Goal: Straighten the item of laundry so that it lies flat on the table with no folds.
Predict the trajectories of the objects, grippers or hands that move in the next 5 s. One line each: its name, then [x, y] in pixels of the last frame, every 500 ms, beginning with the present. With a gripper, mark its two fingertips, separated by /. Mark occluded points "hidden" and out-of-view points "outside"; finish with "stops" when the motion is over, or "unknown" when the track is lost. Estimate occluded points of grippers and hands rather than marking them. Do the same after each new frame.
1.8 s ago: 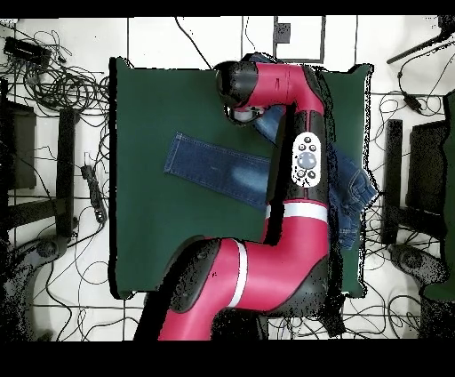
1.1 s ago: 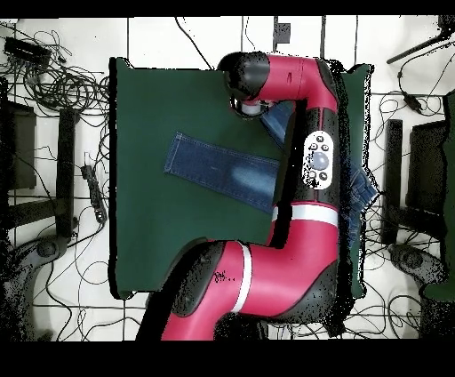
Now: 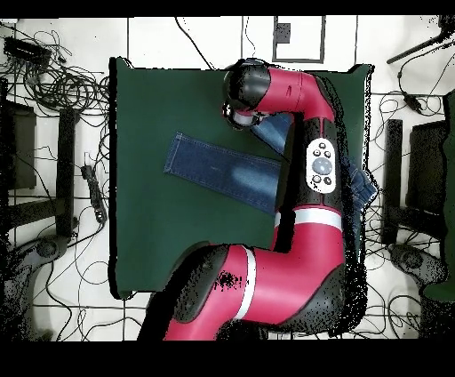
gripper: [244, 120]/[244, 120] [243, 123]/[243, 123] [241, 123]/[241, 123] [235, 120]/[244, 123] [229, 117]/[241, 123] [230, 117]/[242, 123] [236, 112]/[249, 119] [242, 110]/[254, 116] [246, 103]/[258, 109] [250, 98]/[261, 104] [253, 96]/[265, 102]

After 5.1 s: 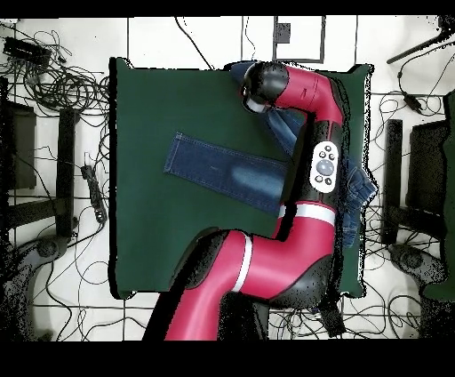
gripper: [253, 96]/[265, 102] [248, 101]/[260, 107] [233, 98]/[246, 104] [226, 99]/[239, 106] [225, 100]/[238, 108] [221, 99]/[234, 106] [220, 100]/[233, 108] [221, 100]/[234, 107] [228, 96]/[242, 103] [242, 93]/[255, 101] [257, 91]/[269, 99]

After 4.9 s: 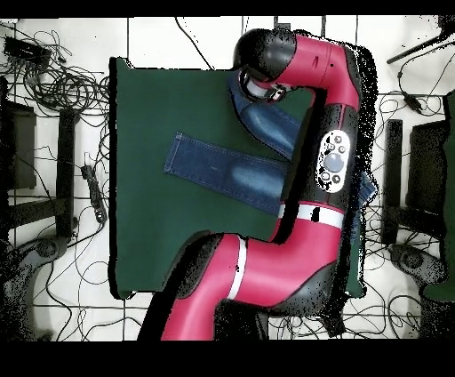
gripper: [254, 91]/[267, 99] [256, 96]/[268, 104] [244, 96]/[255, 105] [237, 85]/[248, 94] [234, 71]/[246, 82] [243, 76]/[255, 86] [249, 81]/[261, 90] [250, 81]/[262, 90] [251, 78]/[263, 87] [248, 84]/[259, 93] [236, 91]/[247, 100]

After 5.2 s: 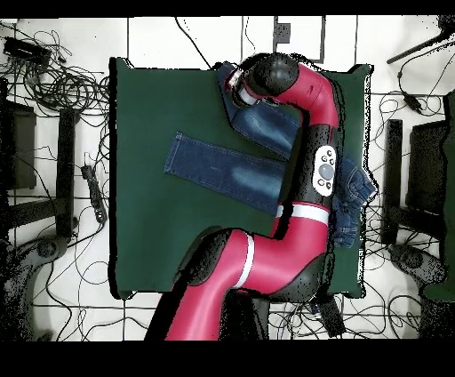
gripper: [227, 89]/[237, 98] [218, 84]/[228, 94] [222, 81]/[233, 91] [233, 81]/[246, 90] [242, 82]/[254, 91] [252, 84]/[263, 93] [247, 91]/[258, 100] [231, 89]/[242, 98] [229, 87]/[239, 97] [233, 91]/[244, 101] [239, 89]/[250, 98]

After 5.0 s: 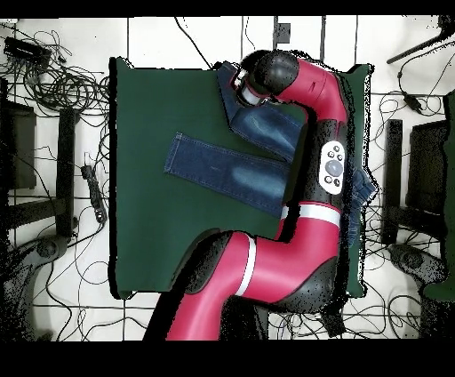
gripper: [239, 89]/[250, 98] [237, 86]/[247, 95] [224, 85]/[234, 95] [223, 87]/[233, 96] [228, 93]/[240, 102] [233, 90]/[245, 98] [242, 80]/[254, 87] [243, 88]/[255, 94] [251, 97]/[260, 102] [260, 99]/[260, 99] [257, 98]/[257, 98]

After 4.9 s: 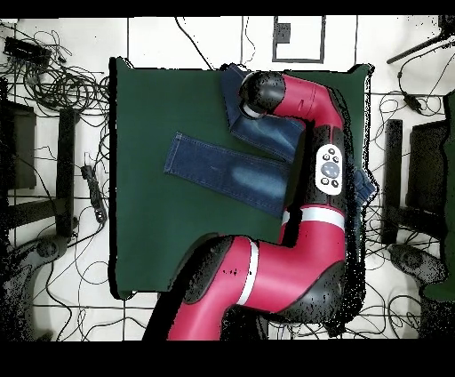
gripper: [257, 98]/[257, 98] [248, 93]/[260, 100] [248, 93]/[260, 100] [246, 92]/[257, 99] [242, 91]/[253, 98] [243, 90]/[254, 98] [249, 94]/[249, 94] [249, 95]/[249, 95] [248, 94]/[248, 94] [243, 93]/[243, 93] [235, 96]/[235, 96]

